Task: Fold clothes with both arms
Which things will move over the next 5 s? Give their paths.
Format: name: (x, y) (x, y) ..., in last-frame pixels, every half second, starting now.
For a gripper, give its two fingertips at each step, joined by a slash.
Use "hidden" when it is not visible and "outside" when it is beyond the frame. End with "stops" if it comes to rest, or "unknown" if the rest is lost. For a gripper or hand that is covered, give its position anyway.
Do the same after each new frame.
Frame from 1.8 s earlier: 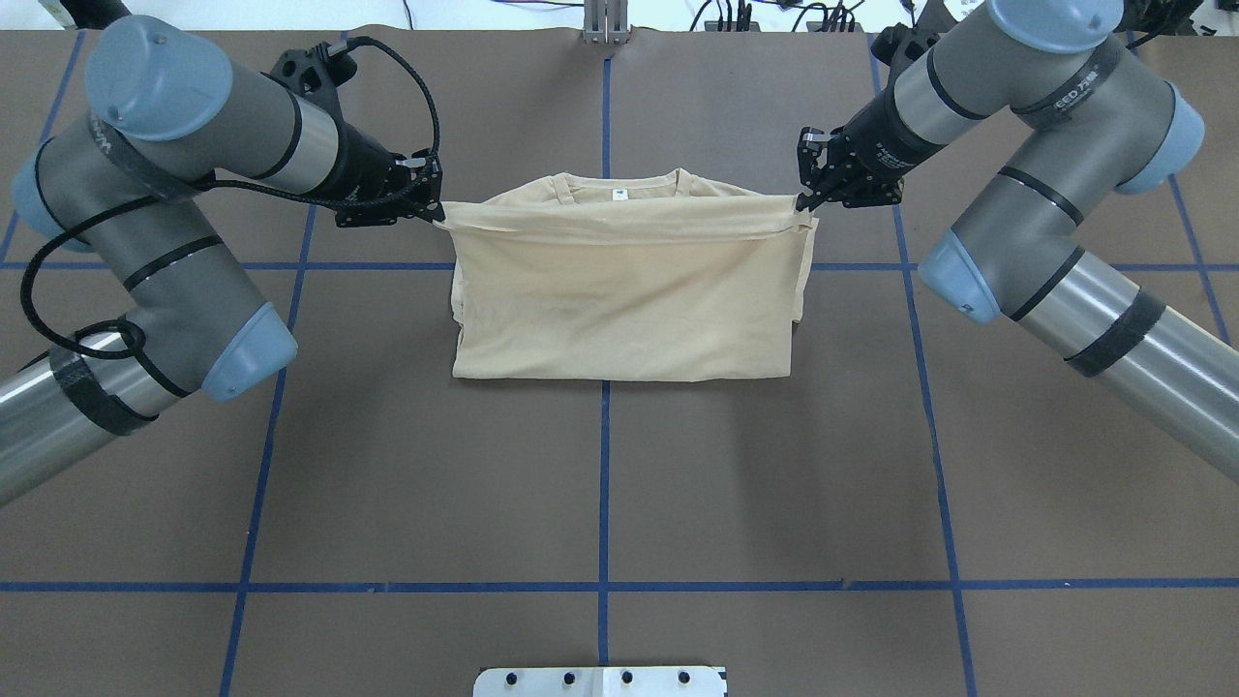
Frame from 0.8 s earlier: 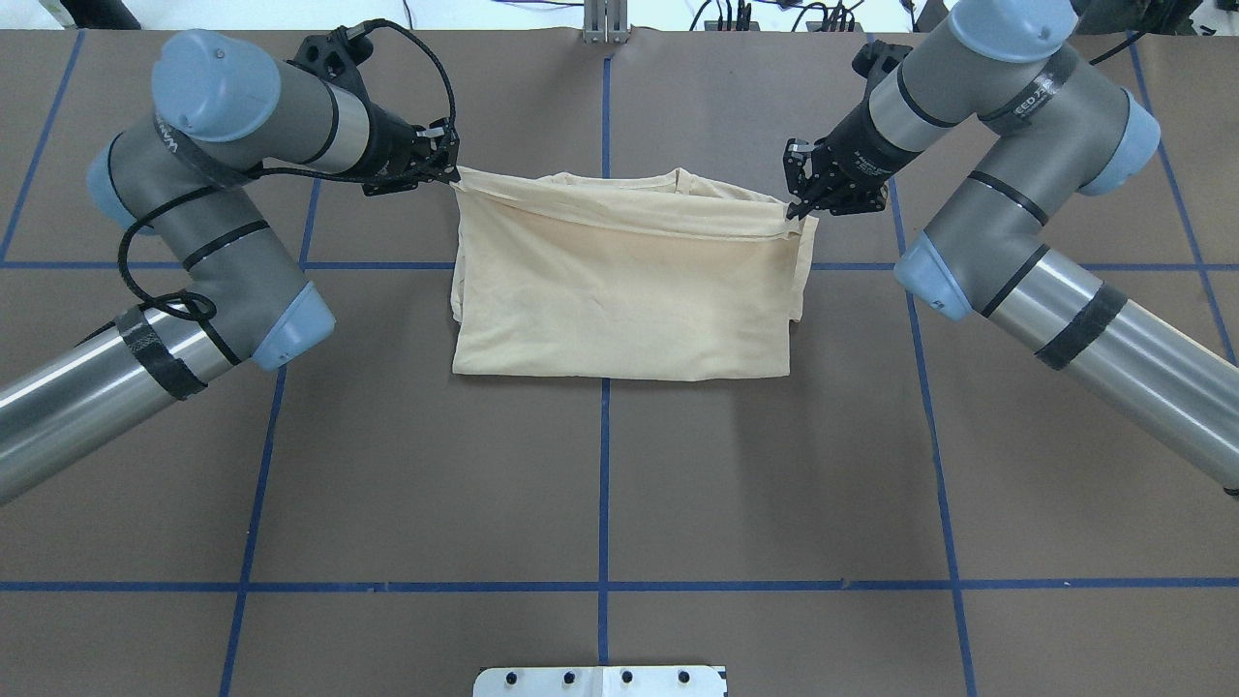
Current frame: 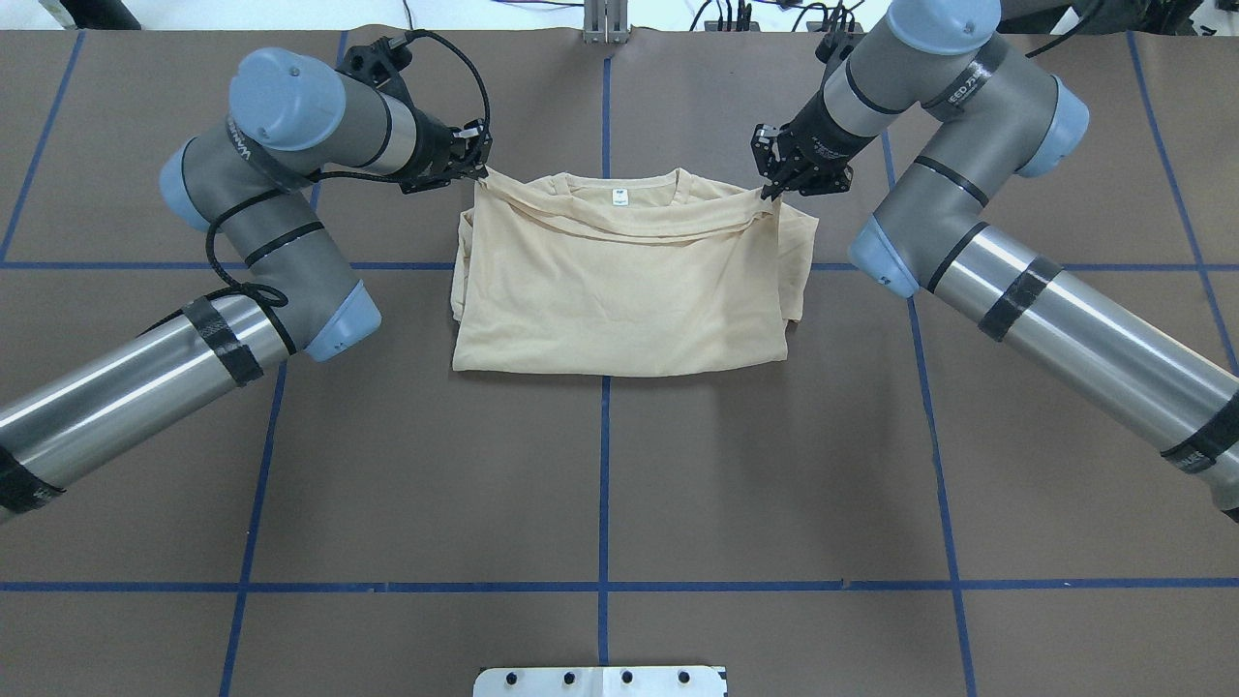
robot's left gripper: (482, 172)/(482, 172) (476, 166)/(476, 165) (468, 166)/(468, 165) (469, 166)/(470, 166) (472, 166)/(474, 166) (452, 175)/(488, 155) (423, 183)/(479, 151) stops
robot's right gripper: (766, 195)/(767, 196) (771, 193)/(772, 194) (777, 192)/(778, 192) (776, 189)/(777, 189) (765, 189)/(765, 190) (746, 180)/(775, 193) (734, 180)/(795, 207) (734, 278)/(796, 306) (731, 332)/(793, 356) (732, 335)/(791, 358) (741, 336)/(786, 354)

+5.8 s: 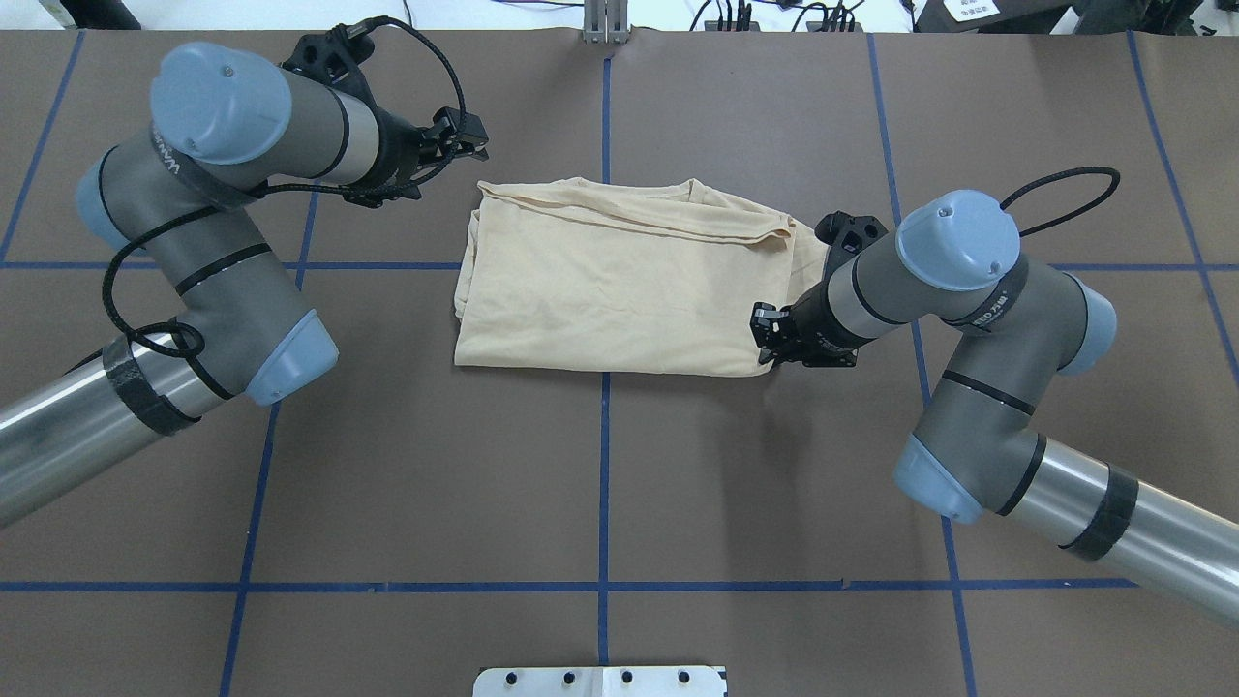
cream T-shirt: (629, 279) (624, 326) (623, 370) (624, 399) (626, 416) (627, 428) stops
robot's left gripper: (420, 189)/(482, 154) (414, 193)/(475, 158) (407, 197)/(468, 163) (405, 198)/(466, 164) (416, 208)/(477, 174) (453, 296)/(512, 261) (448, 345)/(505, 311) (434, 352)/(490, 320) (432, 354)/(487, 323) (440, 354)/(488, 328) (463, 345)/(476, 337)
robot's right gripper: (764, 357)/(768, 358) (729, 431)/(734, 433) (658, 538)/(662, 540) (602, 590)/(638, 605) (596, 515)/(670, 549) (665, 352)/(731, 394) (710, 280)/(774, 323) (712, 274)/(776, 317) (714, 271)/(778, 314) (718, 266)/(781, 310) (724, 265)/(787, 309)

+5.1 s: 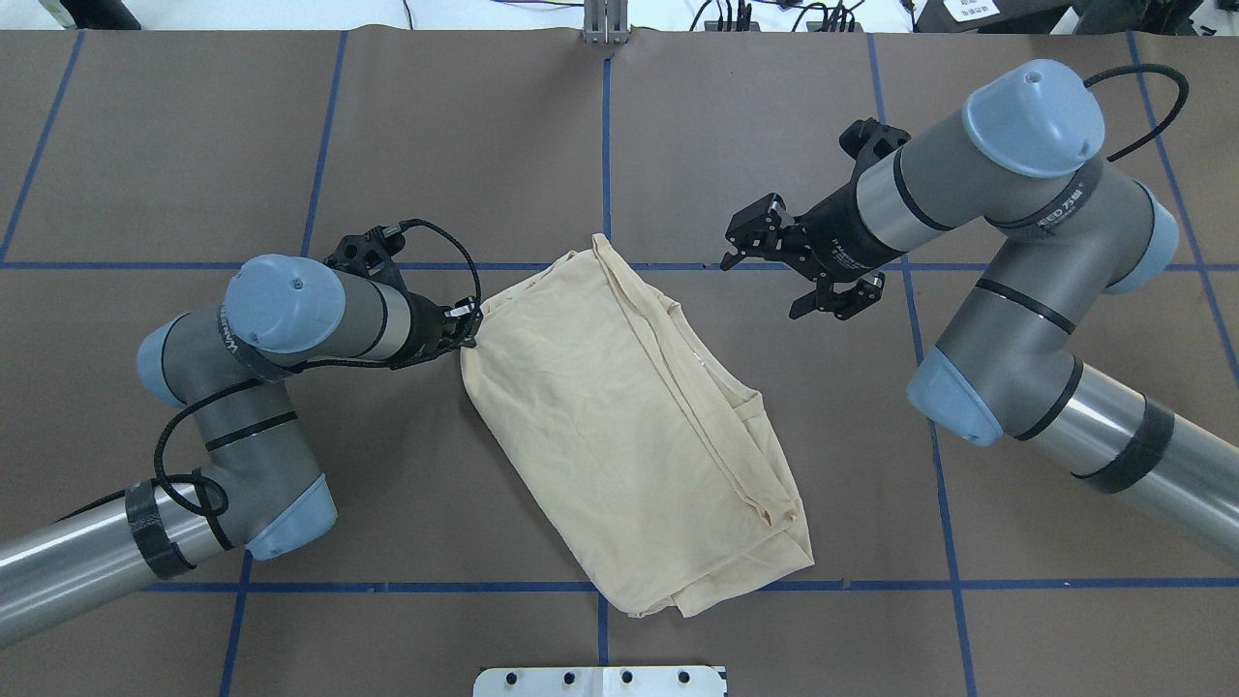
cream T-shirt: (629, 428) (628, 424) (620, 409) (598, 373) (579, 343) stops
robot's left gripper: (467, 342)/(473, 339) (480, 323)/(481, 322) (489, 261)/(490, 260) (491, 202)/(493, 201) (474, 191)/(499, 177) (409, 210)/(468, 183) (356, 239)/(417, 217) (343, 248)/(404, 226) stops
robot's right gripper: (726, 266)/(789, 309) (733, 265)/(795, 308) (741, 260)/(803, 304) (743, 259)/(806, 303) (726, 272)/(788, 312) (681, 323)/(750, 339) (645, 383)/(716, 371) (635, 421)/(704, 398) (635, 434)/(703, 407) (639, 445)/(705, 415) (646, 453)/(712, 423)

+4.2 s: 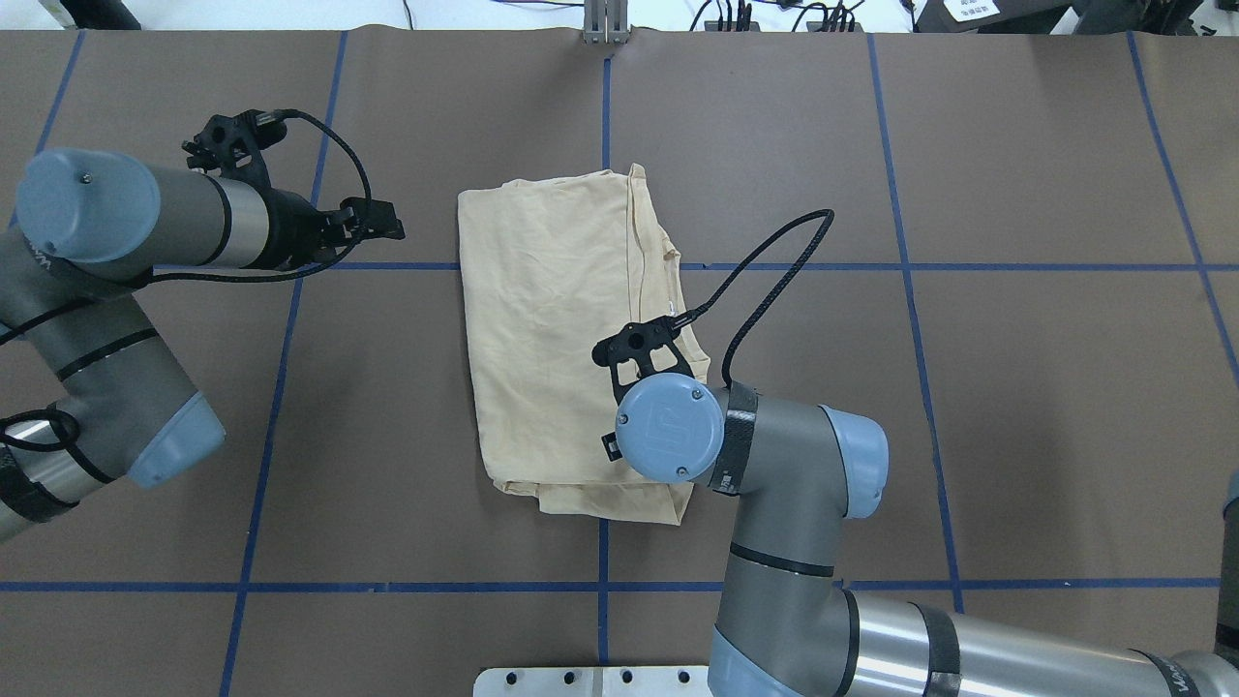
robot's right gripper: (638, 437)/(705, 409) (640, 448)/(706, 418) (651, 449)/(717, 419) (690, 424)/(756, 395) (735, 404)/(802, 373) (659, 369)/(727, 338) (625, 357)/(687, 331) (634, 371)/(676, 353) (634, 385)/(671, 369) (649, 380)/(652, 379) (662, 379)/(662, 379)

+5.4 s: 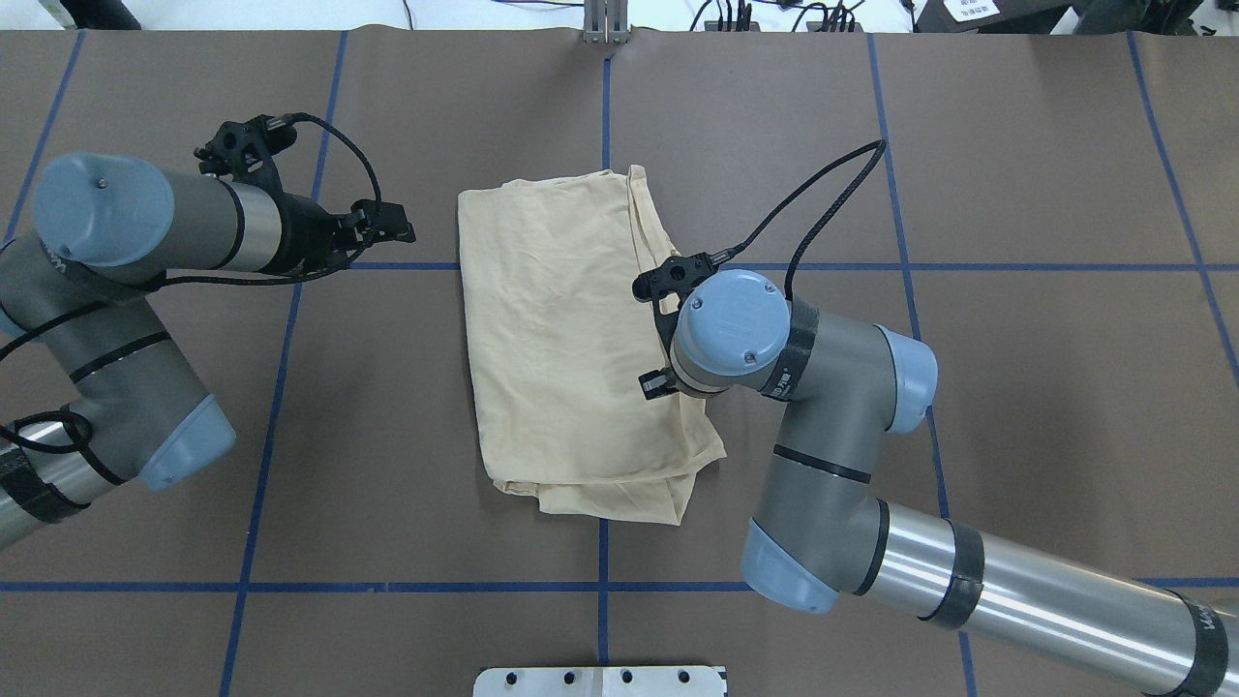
robot's left gripper: (351, 259)/(411, 235) (353, 259)/(413, 235) (353, 259)/(414, 236) (353, 260)/(413, 236) (352, 260)/(412, 237) (354, 259)/(414, 236) (355, 258)/(415, 235) (356, 258)/(416, 235) (357, 259)/(417, 235) (362, 261)/(421, 237) (413, 305)/(467, 269)
robot's right gripper: (703, 381)/(703, 381) (734, 388)/(750, 384) (706, 370)/(770, 353) (652, 295)/(719, 278) (660, 270)/(724, 250) (665, 275)/(727, 252) (668, 282)/(729, 259) (679, 275)/(739, 251) (703, 261)/(764, 235) (711, 248)/(772, 224) (696, 267)/(764, 257)

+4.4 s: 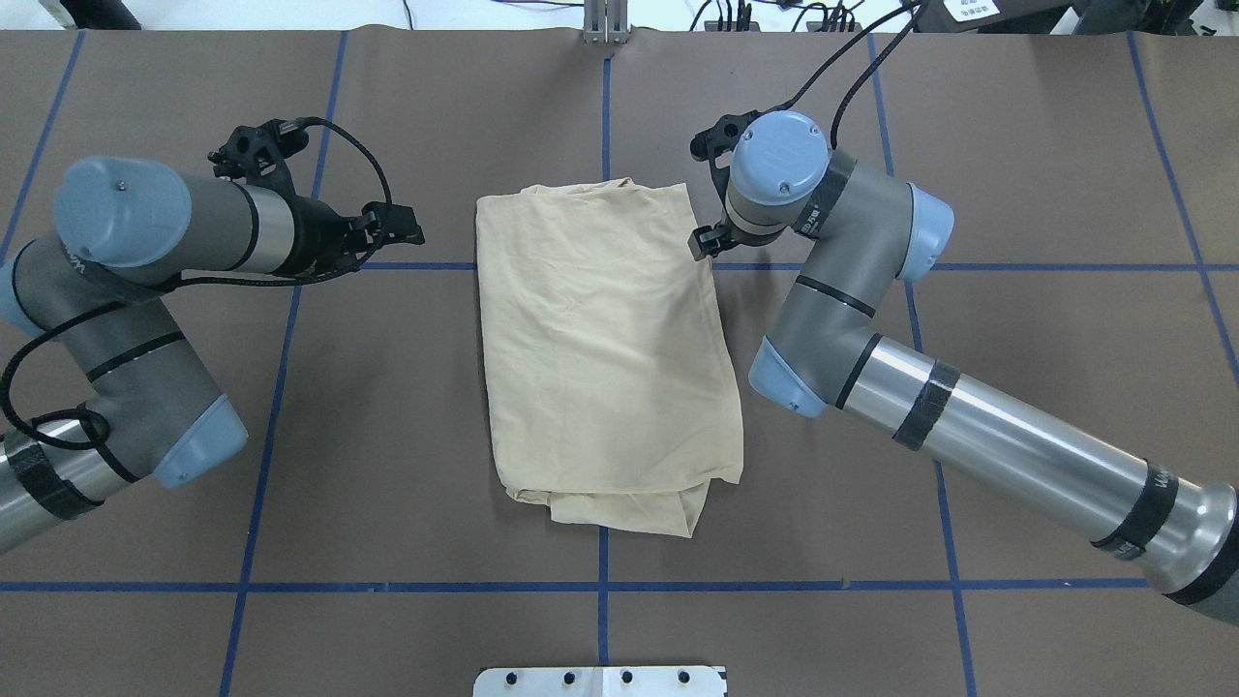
robot's left gripper: (361, 261)/(421, 237) (401, 292)/(456, 258) (471, 400)/(522, 355) (482, 458)/(529, 408) (490, 501)/(540, 453) (500, 516)/(550, 471) (502, 513)/(549, 471) (508, 509)/(550, 471) (521, 493)/(540, 477) (531, 480)/(532, 478) (531, 480)/(533, 478)
robot's right gripper: (714, 249)/(774, 224) (697, 261)/(764, 247) (679, 301)/(752, 308) (668, 308)/(742, 321) (668, 309)/(742, 322) (668, 309)/(742, 322) (669, 309)/(743, 322) (670, 309)/(743, 322) (670, 312)/(743, 325) (650, 352)/(723, 373) (639, 402)/(708, 433)

